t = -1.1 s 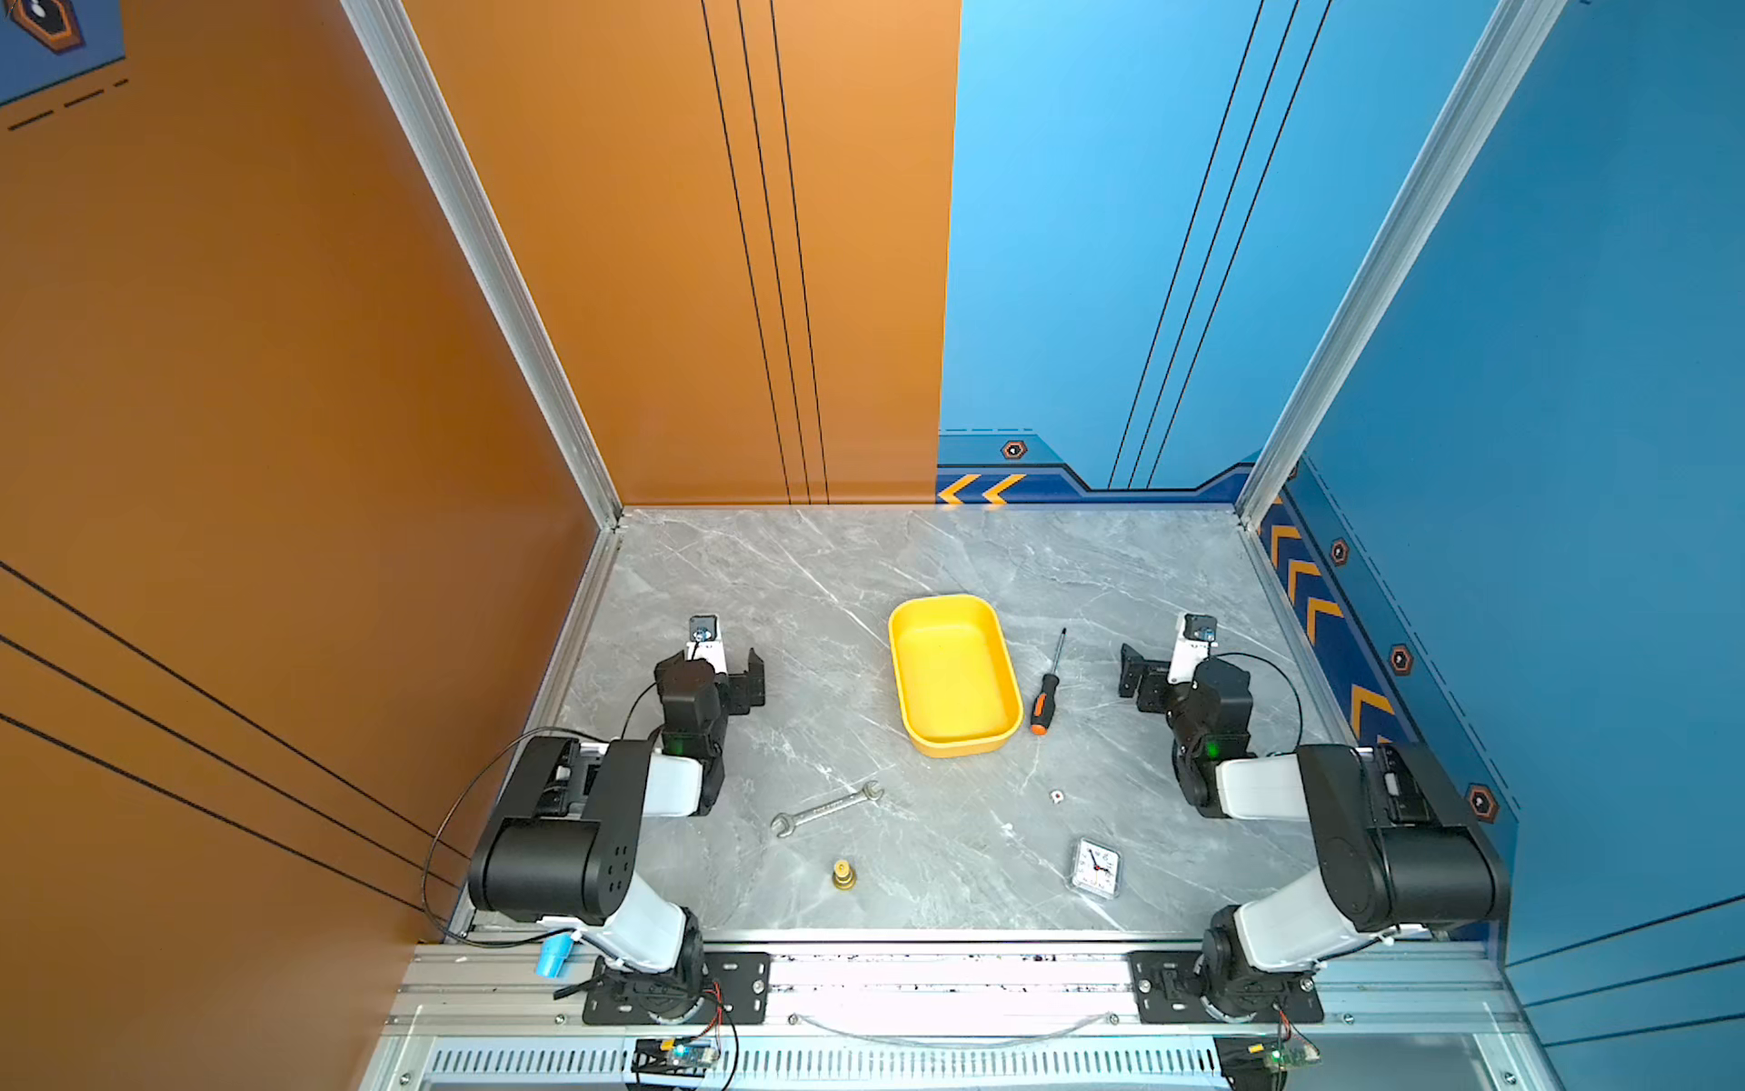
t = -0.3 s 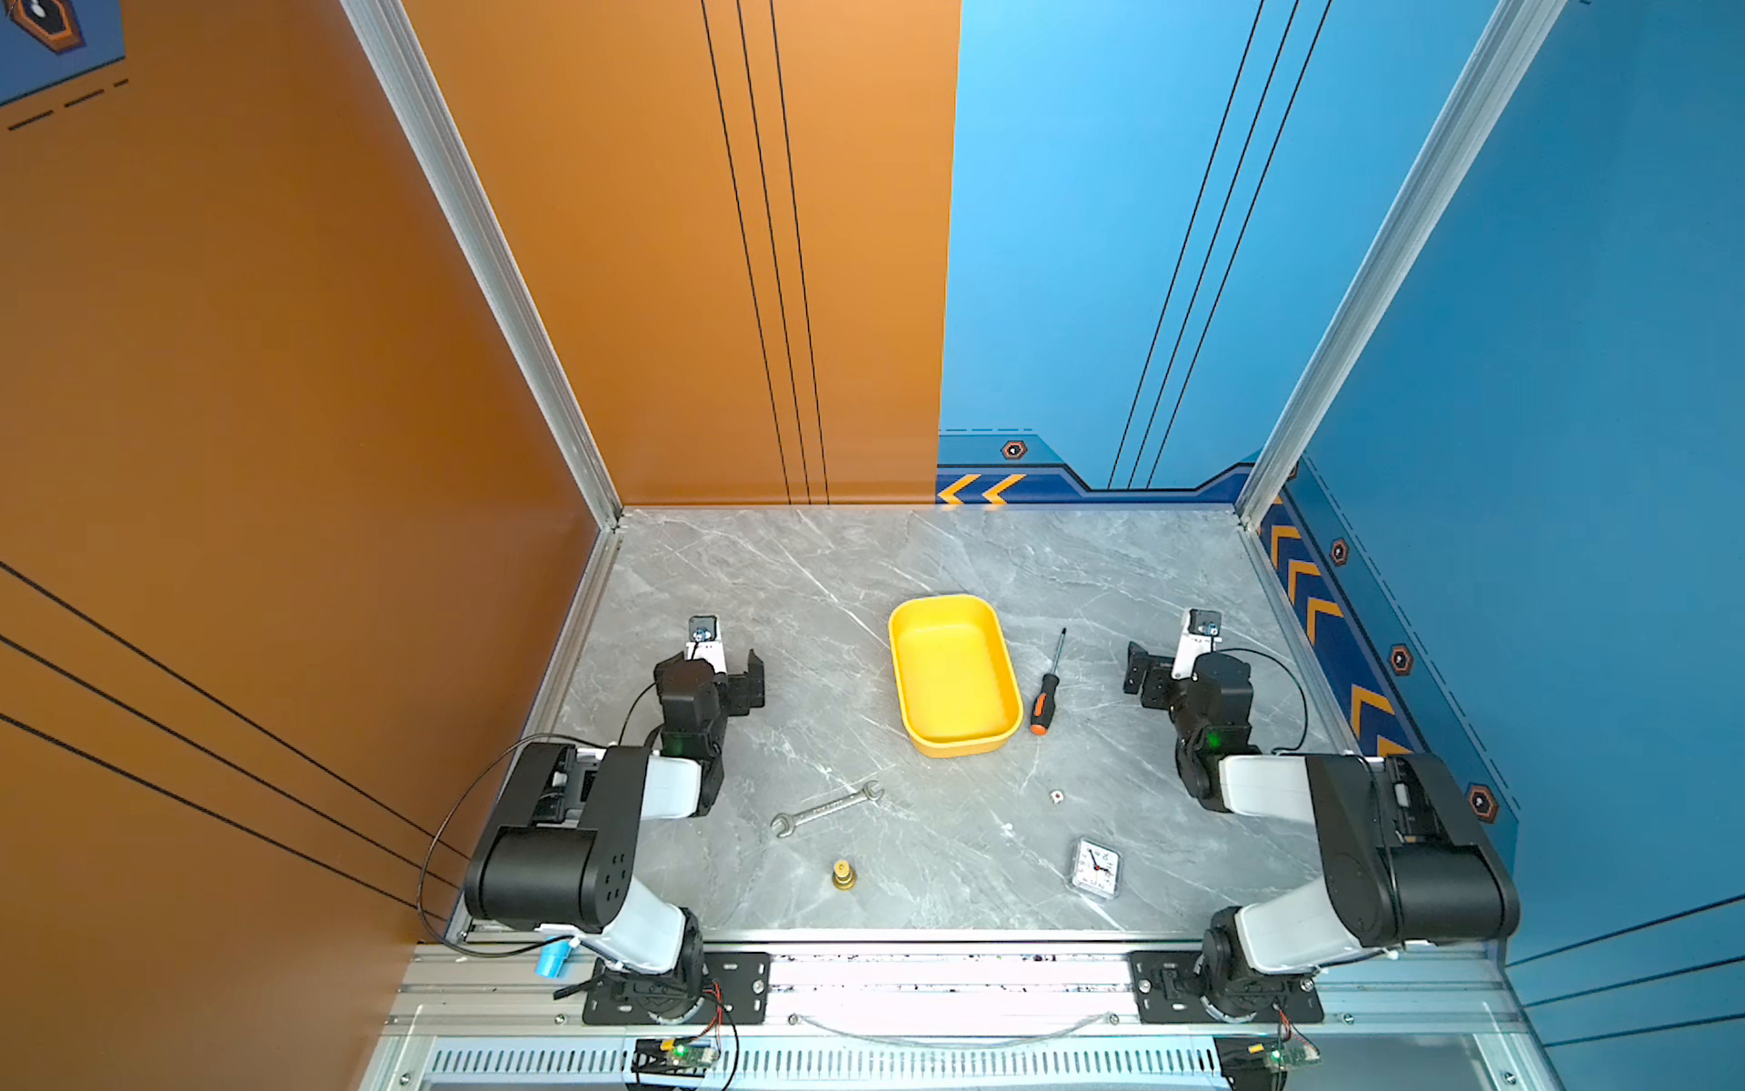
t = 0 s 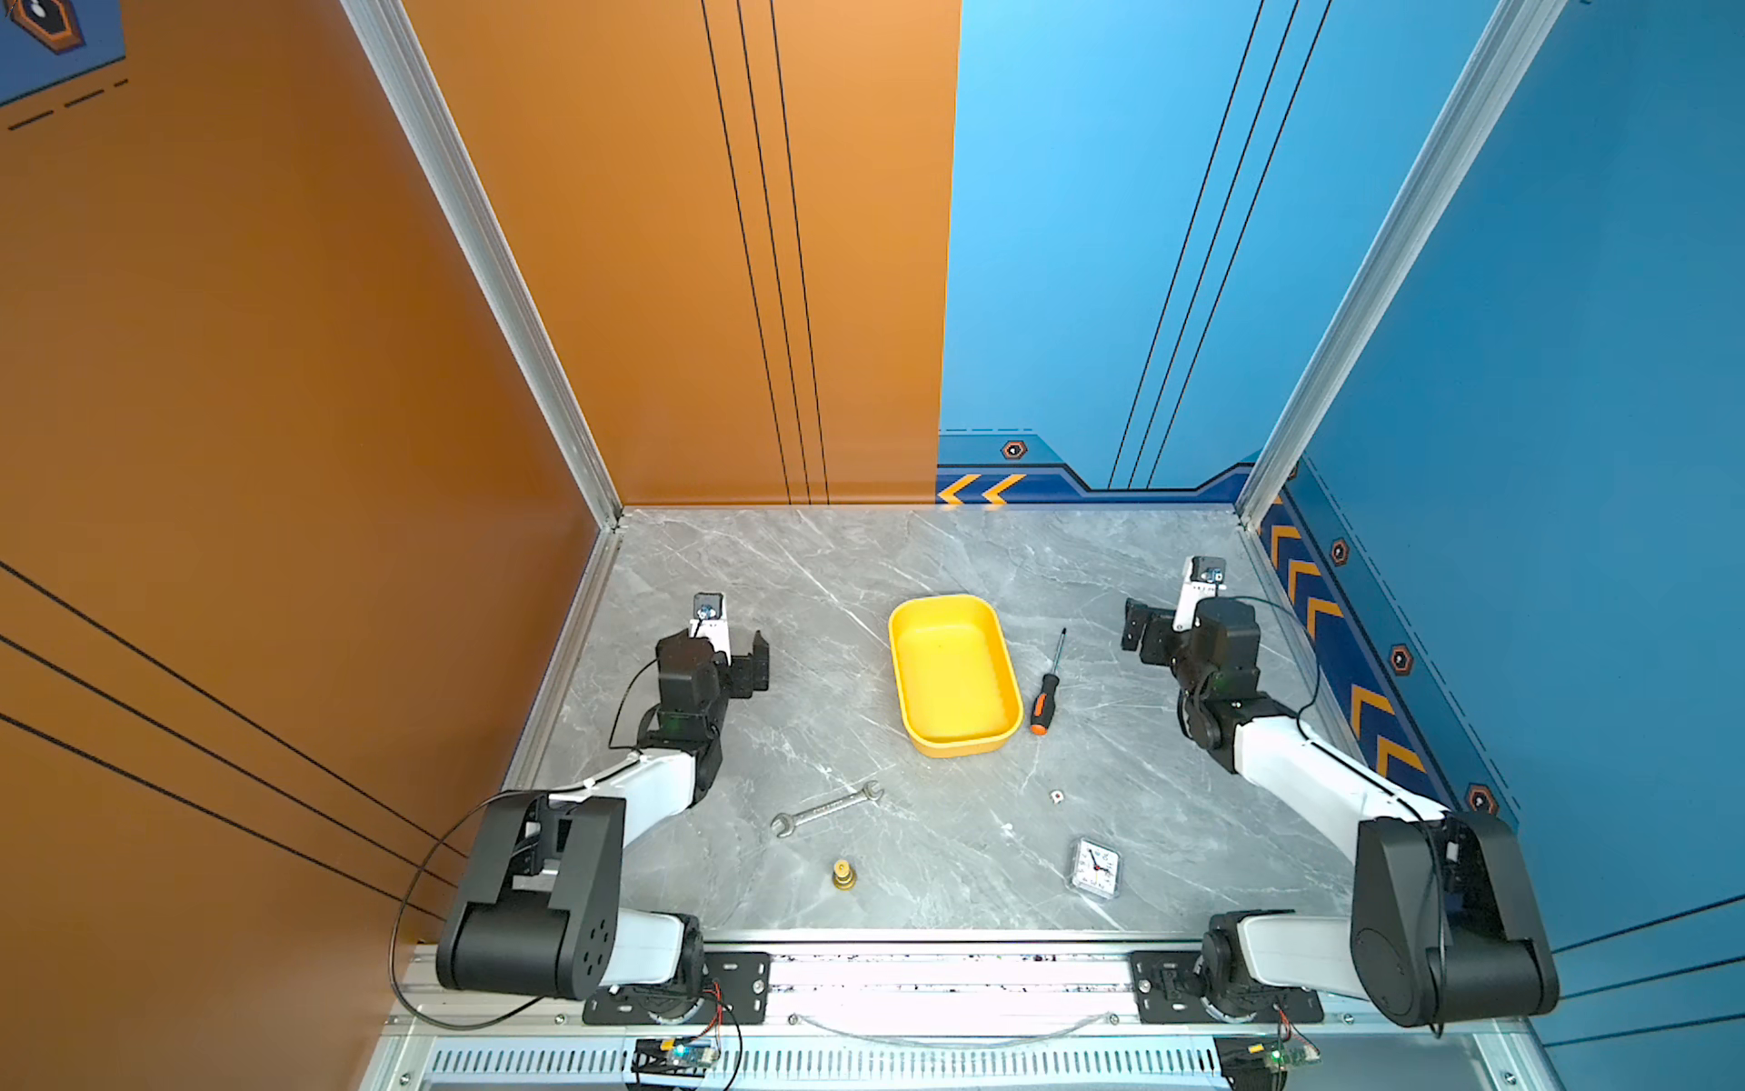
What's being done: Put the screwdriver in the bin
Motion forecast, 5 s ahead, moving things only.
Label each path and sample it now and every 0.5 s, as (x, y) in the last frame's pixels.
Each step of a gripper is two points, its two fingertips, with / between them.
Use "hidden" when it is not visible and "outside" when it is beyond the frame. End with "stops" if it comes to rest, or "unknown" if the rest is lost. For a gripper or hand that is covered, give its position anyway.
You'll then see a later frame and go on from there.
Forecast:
screwdriver with black and orange handle: (1050, 685) (1050, 685) (1050, 685) (1050, 685) (1046, 685) (1036, 652) (999, 635) (975, 653) (968, 676) stops
left gripper: (761, 633)/(693, 636) (821, 636)/(763, 627) (834, 644)/(777, 633) (838, 648)/(781, 637) stops
right gripper: (1129, 603)/(1197, 608) (1047, 668)/(1093, 663) (1031, 696)/(1072, 690) (1031, 701)/(1066, 698) (1035, 704)/(1057, 703) (1028, 676)/(1049, 676) (993, 662)/(1015, 662) (967, 678)/(989, 678) (957, 698)/(979, 698) stops

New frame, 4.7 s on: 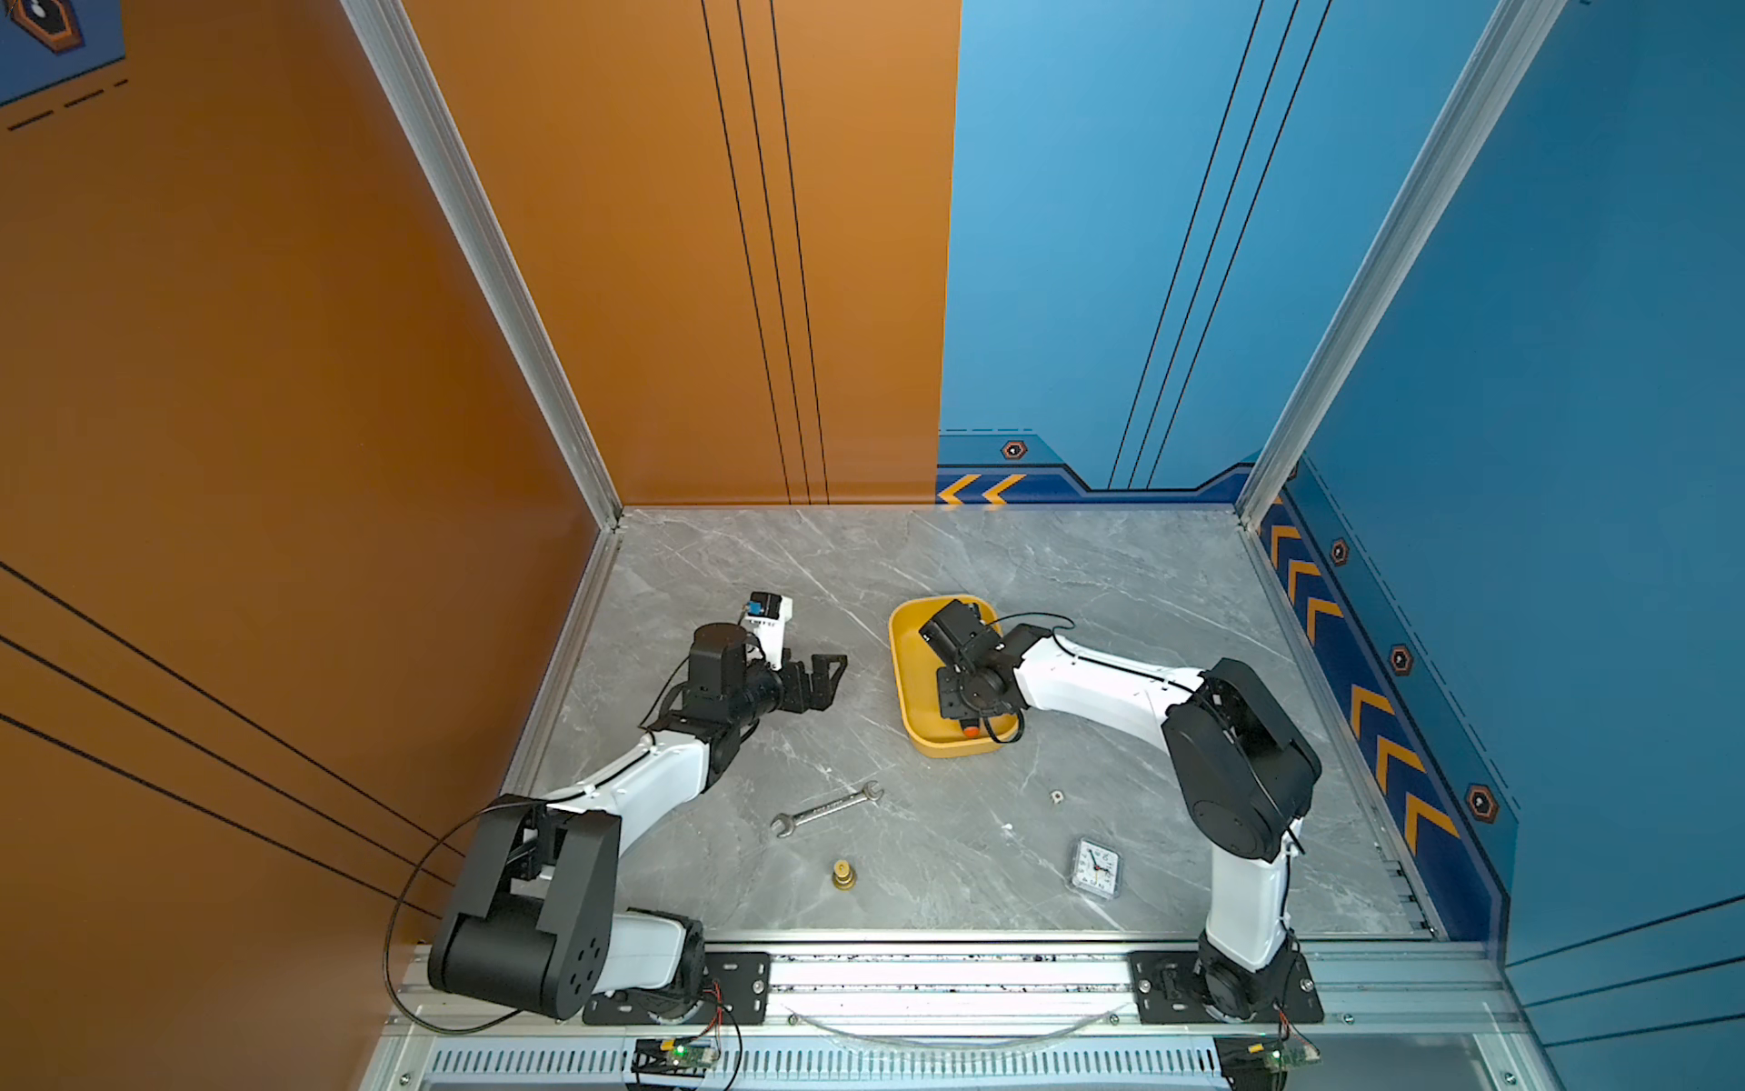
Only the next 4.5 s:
left gripper: (845, 657)/(788, 644) (845, 657)/(788, 644) (839, 655)/(779, 642) (811, 644)/(751, 634) (777, 646)/(712, 644) (758, 654)/(692, 654) stops
right gripper: (952, 701)/(984, 701) (947, 696)/(989, 696) (959, 687)/(1001, 682) (1050, 678)/(1091, 666) (1126, 682)/(1180, 677) (1153, 663)/(1215, 668) (1150, 649)/(1213, 656) (1141, 649)/(1206, 655) stops

